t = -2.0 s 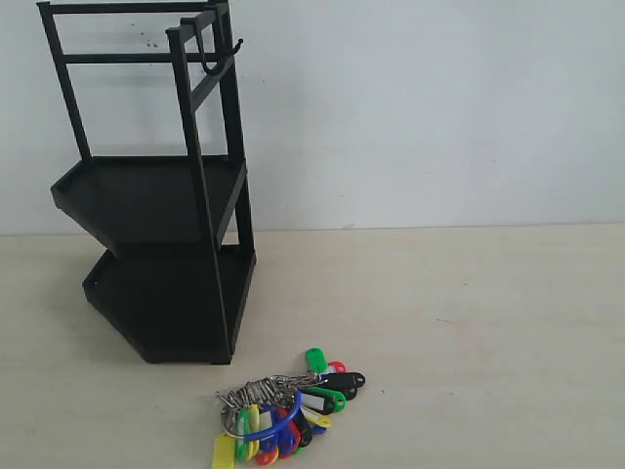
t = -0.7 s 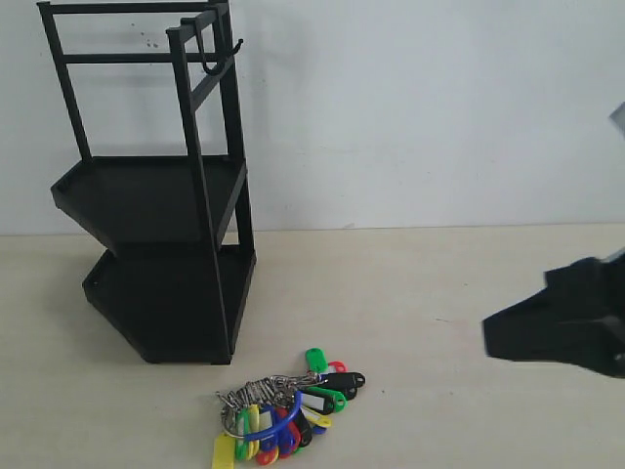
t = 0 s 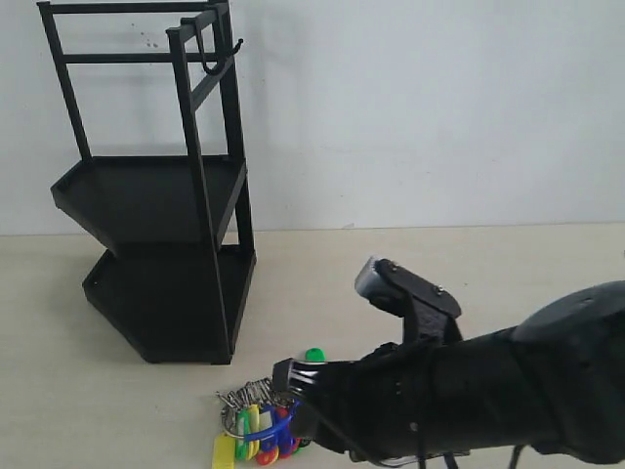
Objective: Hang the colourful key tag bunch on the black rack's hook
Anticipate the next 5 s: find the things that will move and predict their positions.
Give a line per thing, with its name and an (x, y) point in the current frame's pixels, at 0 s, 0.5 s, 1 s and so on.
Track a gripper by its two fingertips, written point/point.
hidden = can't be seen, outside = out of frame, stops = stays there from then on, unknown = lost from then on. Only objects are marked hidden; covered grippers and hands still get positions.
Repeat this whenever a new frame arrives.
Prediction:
colourful key tag bunch: (284, 408) (284, 408) (281, 408) (275, 407) (269, 406) (262, 401) (255, 397) (263, 336) (279, 281) (300, 238) (304, 171)
robot's right gripper: (290, 424)/(324, 433) (273, 427)/(304, 441) (271, 416)/(299, 430) (263, 398)/(290, 413) (264, 397)/(292, 412) (262, 409)/(289, 423) (288, 410)/(292, 411) (274, 310)/(279, 310) (310, 214)/(315, 213) (325, 195)/(330, 195) (315, 79)/(320, 79)

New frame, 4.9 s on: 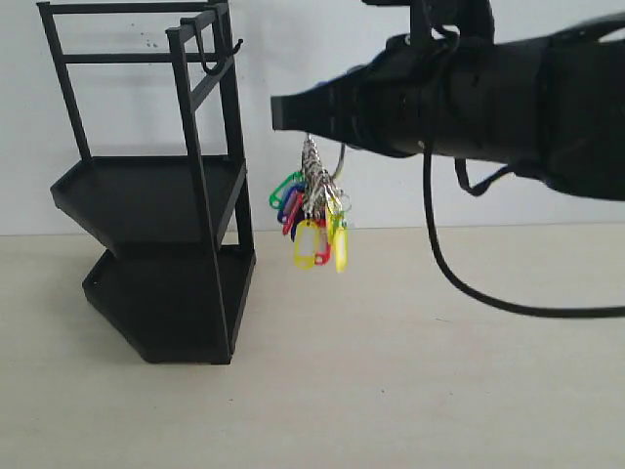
colourful key tag bunch: (312, 190) (282, 148) (256, 139) (237, 138) (232, 152) (229, 161) stops
robot's right gripper: (328, 104)/(333, 104) (281, 65)/(286, 64) (259, 46)/(263, 46) (236, 48)/(240, 48) (223, 72)/(227, 72) (192, 73)/(260, 67) (217, 61)/(298, 60) (409, 215)/(420, 216) (460, 372)/(460, 372) (478, 345)/(479, 344) (623, 387)/(623, 387)

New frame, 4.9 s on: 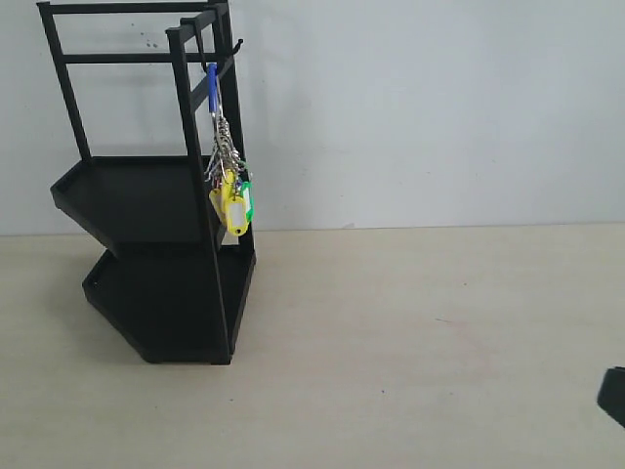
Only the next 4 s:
robot's right gripper: (602, 383)/(602, 383) outside outside outside stops

